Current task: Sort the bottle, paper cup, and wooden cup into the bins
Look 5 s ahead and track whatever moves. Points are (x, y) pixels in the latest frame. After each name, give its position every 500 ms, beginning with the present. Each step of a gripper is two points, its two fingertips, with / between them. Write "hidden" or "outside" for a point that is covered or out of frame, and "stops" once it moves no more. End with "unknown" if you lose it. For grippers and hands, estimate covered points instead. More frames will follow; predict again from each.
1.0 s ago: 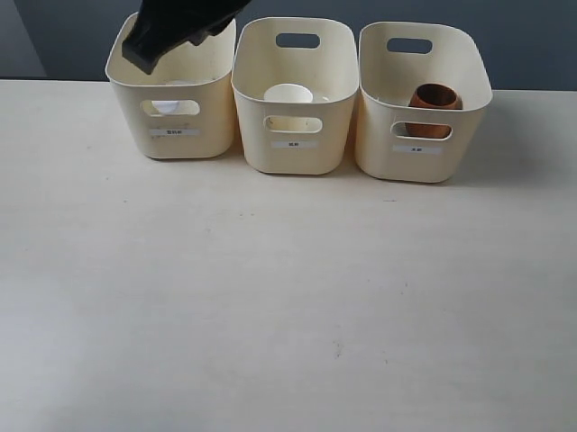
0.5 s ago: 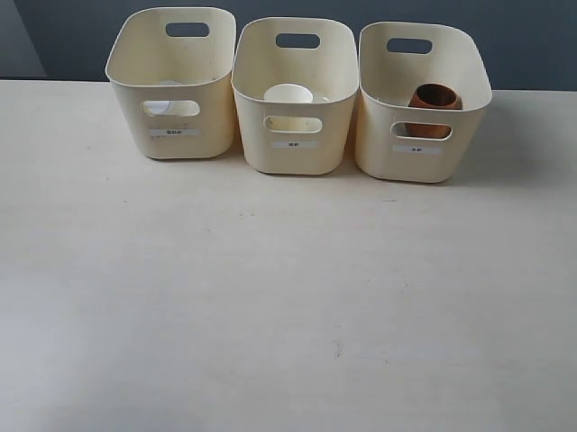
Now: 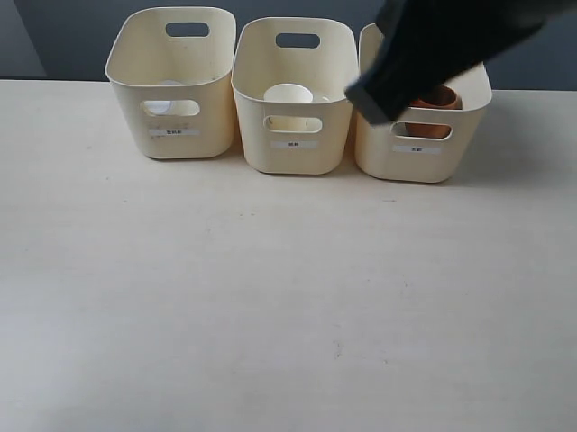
gripper: (376, 123)/(347, 93) (423, 312)/(391, 284) (410, 299)/(387, 268) (452, 312)/(442, 282) outside outside outside outside outside outside outside

